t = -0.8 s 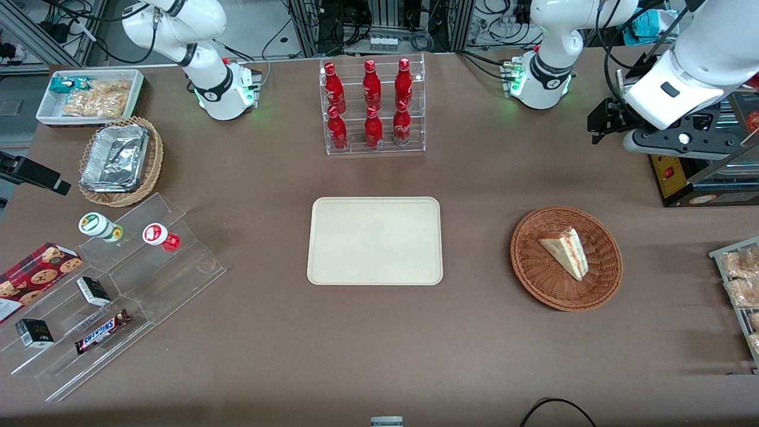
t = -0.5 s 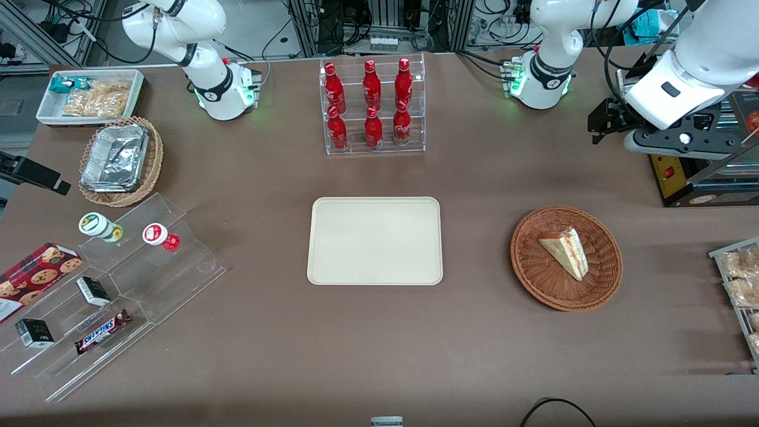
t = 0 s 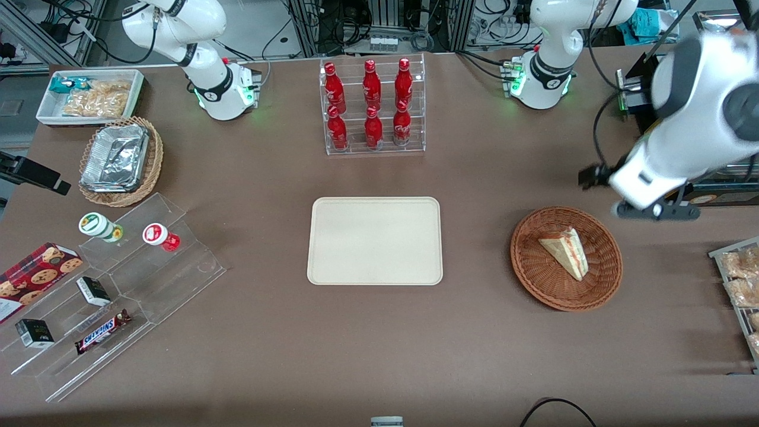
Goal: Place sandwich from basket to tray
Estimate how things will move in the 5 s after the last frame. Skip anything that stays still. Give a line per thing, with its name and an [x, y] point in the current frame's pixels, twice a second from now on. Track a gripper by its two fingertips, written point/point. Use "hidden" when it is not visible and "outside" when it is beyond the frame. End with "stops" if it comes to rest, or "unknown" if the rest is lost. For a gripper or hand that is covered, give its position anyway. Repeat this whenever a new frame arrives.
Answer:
triangular sandwich: [567, 251] [567, 251] [567, 251] [567, 251] [550, 253] [486, 240] [406, 225] [384, 229] [373, 235] stops
gripper: [586, 184]/[631, 185] [569, 236]/[600, 224] [555, 247]/[581, 231] [554, 253]/[577, 239] [544, 249]/[552, 246] [481, 221]/[490, 221] [403, 208]/[409, 208] [370, 209]/[383, 209] [363, 219]/[392, 219] [421, 224]/[460, 219] [577, 145]/[628, 142]

